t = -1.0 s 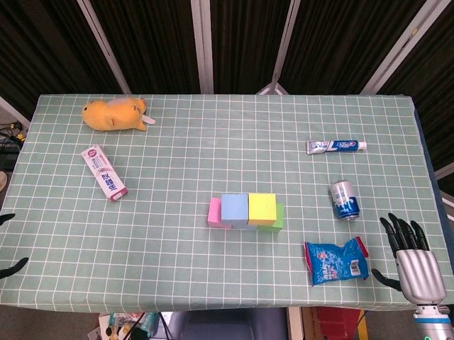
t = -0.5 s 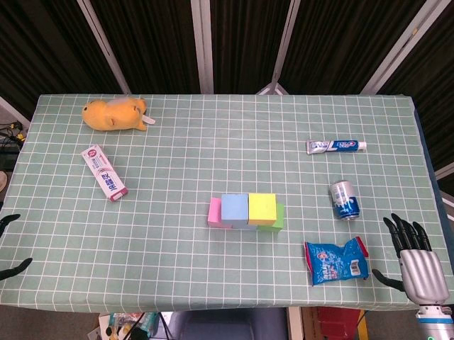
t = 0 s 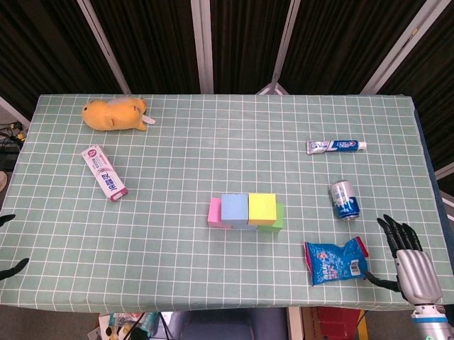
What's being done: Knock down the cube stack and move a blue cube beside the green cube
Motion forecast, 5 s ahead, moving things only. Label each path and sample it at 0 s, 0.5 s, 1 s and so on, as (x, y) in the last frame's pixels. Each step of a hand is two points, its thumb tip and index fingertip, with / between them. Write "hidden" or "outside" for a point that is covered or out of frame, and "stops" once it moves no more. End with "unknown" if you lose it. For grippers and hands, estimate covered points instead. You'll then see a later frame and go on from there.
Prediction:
green cube: (270, 217) (270, 217) (270, 217) (271, 215) (272, 215) (273, 213) (271, 198) (279, 181) (299, 176) (292, 179) (292, 181)
yellow cube: (262, 209) (262, 209) (262, 209) (264, 207) (262, 207) (260, 201) (245, 183) (231, 185) (248, 185) stops
blue cube: (235, 209) (235, 209) (235, 209) (235, 209) (234, 209) (232, 208) (222, 203) (186, 222) (185, 200) stops
left robot hand: (29, 259)/(16, 215) (26, 259)/(12, 216) (23, 260)/(8, 217) (21, 259)/(7, 216) (22, 259)/(6, 216) (22, 259)/(8, 217) (24, 260)/(11, 217) (23, 259)/(8, 217) (24, 260)/(11, 217) (23, 259)/(8, 216) (25, 259)/(12, 217)
right robot hand: (363, 271)/(377, 218) (318, 265)/(325, 210) (274, 255)/(284, 204) (261, 244)/(274, 195) (260, 234)/(275, 191) (264, 226)/(277, 195) (260, 209)/(273, 183) (269, 190)/(286, 166) (289, 186)/(306, 162) (284, 189)/(296, 161) (292, 209)/(311, 166)

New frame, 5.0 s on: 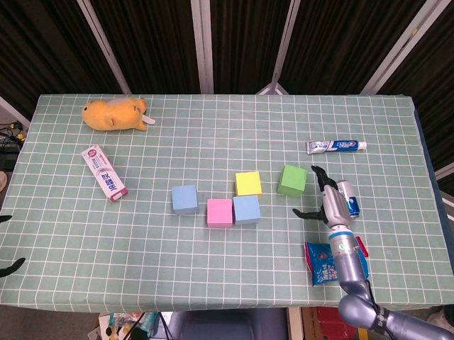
yellow cube: (248, 185) (248, 185) (248, 185) (247, 184) (218, 189) stops
pink cube: (220, 213) (220, 213) (220, 213) (220, 213) (206, 222) stops
blue cube: (247, 210) (247, 210) (247, 210) (247, 210) (231, 217) (238, 218) (255, 197) (279, 160) (255, 165) (247, 156) (246, 164)
left robot hand: (25, 259)/(12, 217) (23, 259)/(9, 217) (21, 258)/(6, 216) (21, 257)/(6, 215) (18, 256)/(3, 214) (19, 256)/(5, 215) stops
right robot hand: (292, 209)/(311, 166) (292, 252)/(300, 206) (277, 240)/(285, 195) (253, 227)/(260, 183) (227, 231)/(231, 187) (233, 229)/(236, 198) (249, 209)/(256, 180) (269, 171)/(286, 147) (246, 175)/(260, 152) (245, 176)/(267, 135) (292, 174)/(321, 130)

